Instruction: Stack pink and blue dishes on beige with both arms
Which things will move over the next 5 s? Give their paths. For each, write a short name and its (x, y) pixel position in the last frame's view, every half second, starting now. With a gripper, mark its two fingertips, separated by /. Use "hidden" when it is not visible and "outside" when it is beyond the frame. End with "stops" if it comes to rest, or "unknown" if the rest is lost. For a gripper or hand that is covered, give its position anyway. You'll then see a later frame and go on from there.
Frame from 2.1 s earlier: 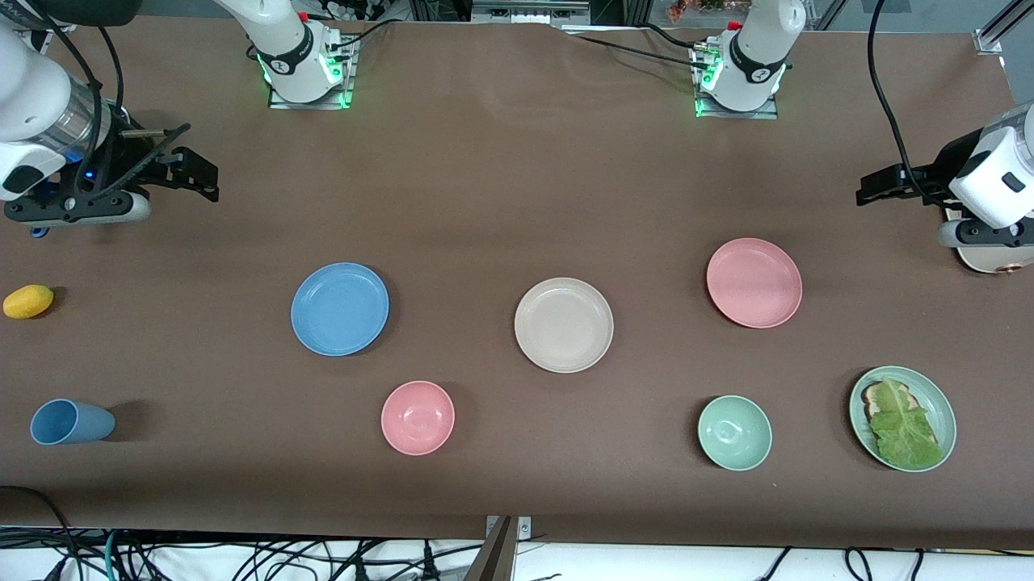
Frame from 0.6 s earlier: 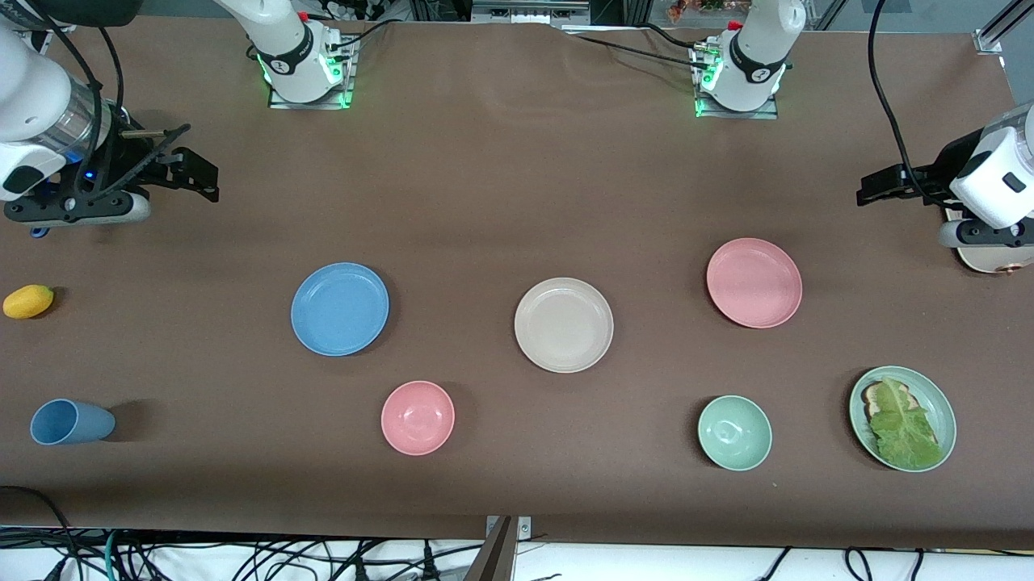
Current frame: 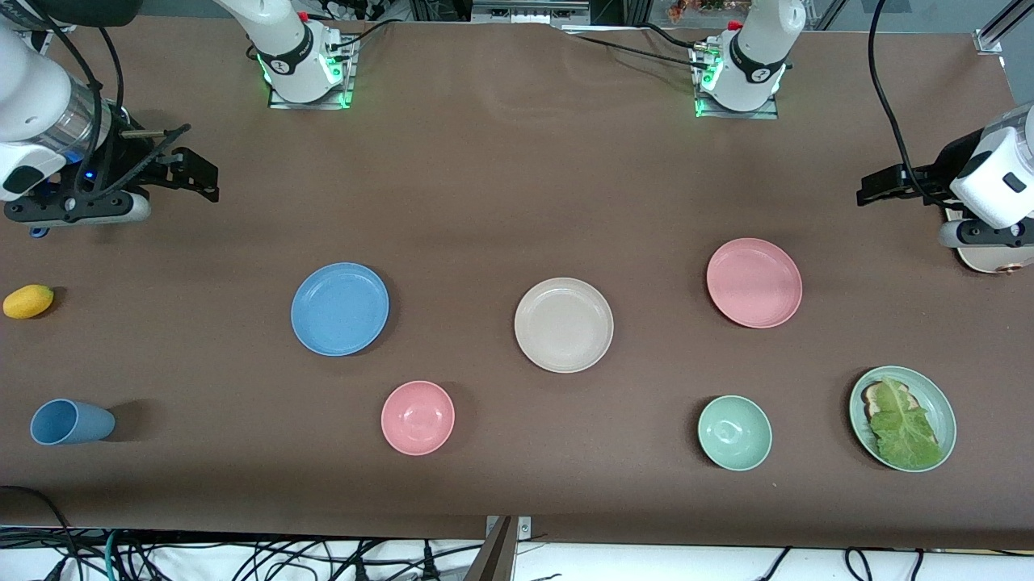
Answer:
robot's left gripper: (860, 198)/(921, 198) (860, 198)/(921, 198) (860, 198)/(921, 198) (860, 199)/(921, 198) (854, 212)/(913, 211) (826, 254)/(879, 252) (793, 281)/(840, 279) (790, 305)/(833, 308) (787, 303)/(823, 309) (781, 281)/(814, 290) (780, 271)/(814, 277)
robot's right gripper: (150, 201)/(214, 197) (150, 201)/(214, 197) (150, 201)/(214, 197) (151, 201)/(214, 197) (151, 201)/(214, 197) (151, 201)/(215, 197) (151, 202)/(215, 198) (150, 205)/(214, 201) (137, 218)/(200, 216) (136, 222)/(199, 219) (155, 244)/(214, 240)

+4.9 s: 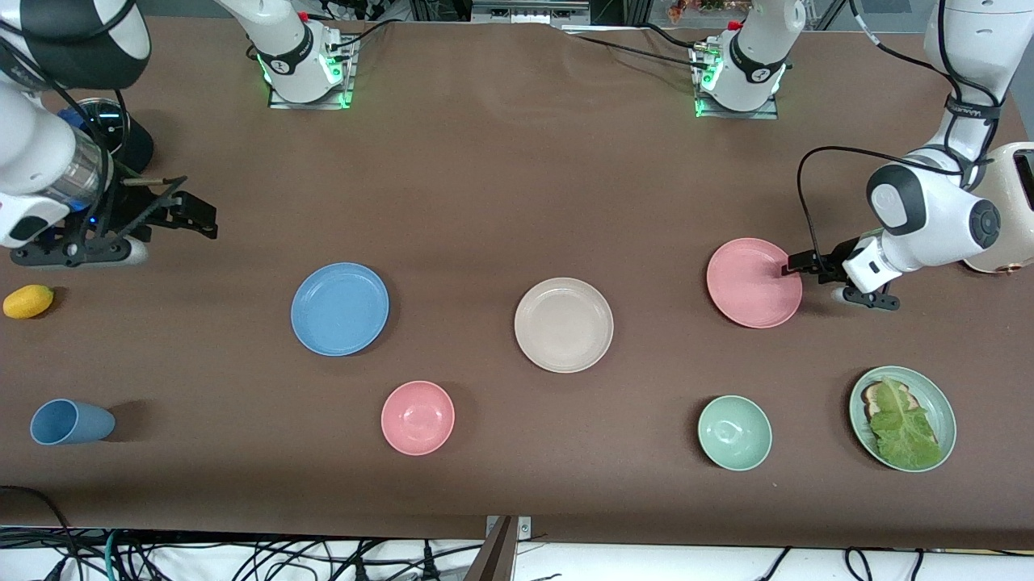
pink plate: (755, 282) (752, 281) (750, 279) (743, 276) (698, 291) (650, 298) (602, 305) (579, 318) (568, 325) stops
blue plate: (339, 308) (339, 308) (339, 308) (339, 308) (339, 308) (340, 309) (341, 310) (339, 312) (333, 314) (347, 313) (393, 307)
robot's left gripper: (784, 272)/(818, 280) (776, 273)/(806, 278) (780, 275)/(788, 276) (782, 277)/(784, 277) (743, 289)/(745, 289) (680, 287)/(682, 287) (641, 293)/(643, 292) (613, 306)/(615, 305) (598, 312)/(601, 311) (599, 305)/(601, 304) (604, 304)/(617, 301)
robot's right gripper: (152, 236)/(212, 233) (187, 276)/(241, 271) (241, 301)/(287, 296) (263, 310)/(305, 306) (273, 317)/(312, 313) (284, 317)/(308, 315) (295, 317)/(298, 316) (288, 319)/(290, 319) (265, 320)/(267, 320) (291, 319)/(293, 319) (336, 308)/(339, 308)

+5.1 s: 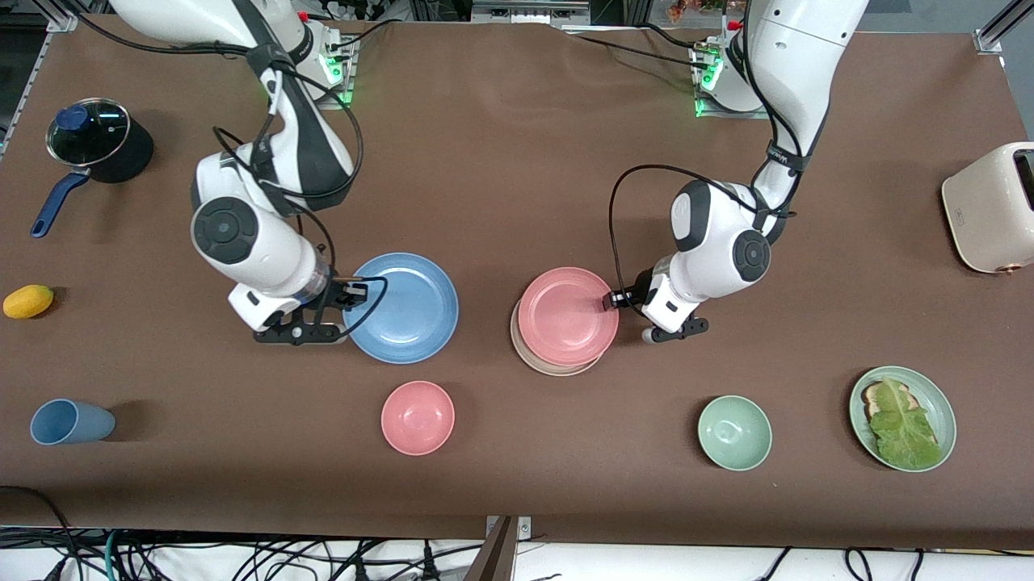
blue plate: (401, 307) (444, 300) (510, 294) (554, 297) (566, 306) (567, 317) stops
robot's left gripper: (604, 305)/(620, 302) (629, 292)/(666, 284) (711, 259)/(760, 256) (787, 255)/(841, 259) (844, 251)/(900, 255) (870, 238)/(928, 243) (879, 231)/(938, 238) (895, 222)/(956, 228) (879, 213)/(945, 215) (875, 196)/(942, 197) (872, 190)/(938, 191)
robot's right gripper: (344, 306)/(346, 306) (388, 294)/(391, 294) (462, 281)/(464, 282) (509, 280)/(511, 281) (522, 288)/(523, 288) (521, 299)/(524, 300) (493, 306)/(520, 314) (415, 331)/(464, 338) (306, 323)/(362, 323) (188, 255)/(249, 249) (139, 189)/(205, 181)

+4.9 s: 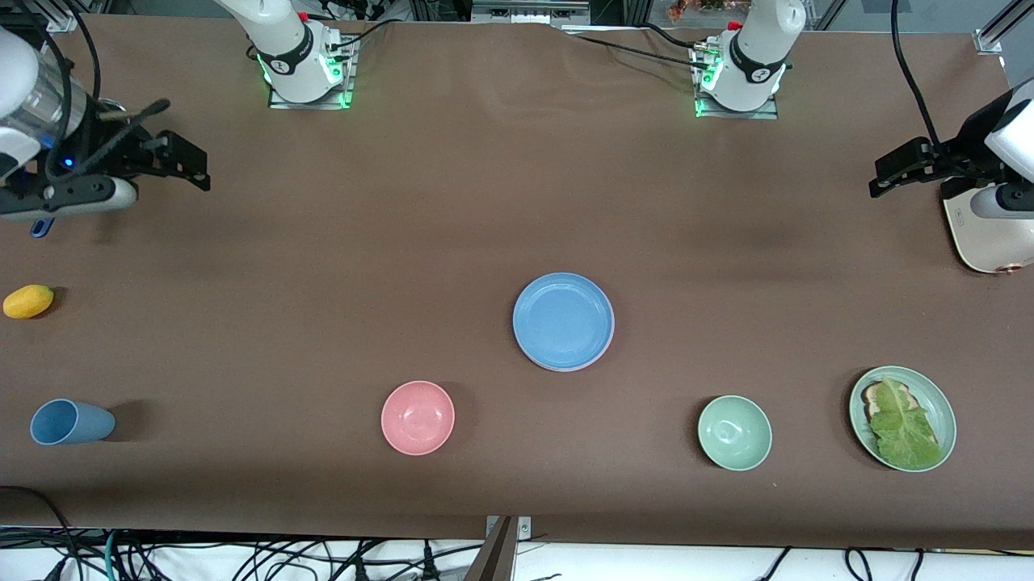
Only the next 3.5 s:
robot's right gripper: (141, 195)/(206, 187) (139, 187)/(204, 179) (134, 189)/(200, 181) (132, 189)/(198, 181) (132, 189)/(198, 181) (127, 189)/(194, 182) stops

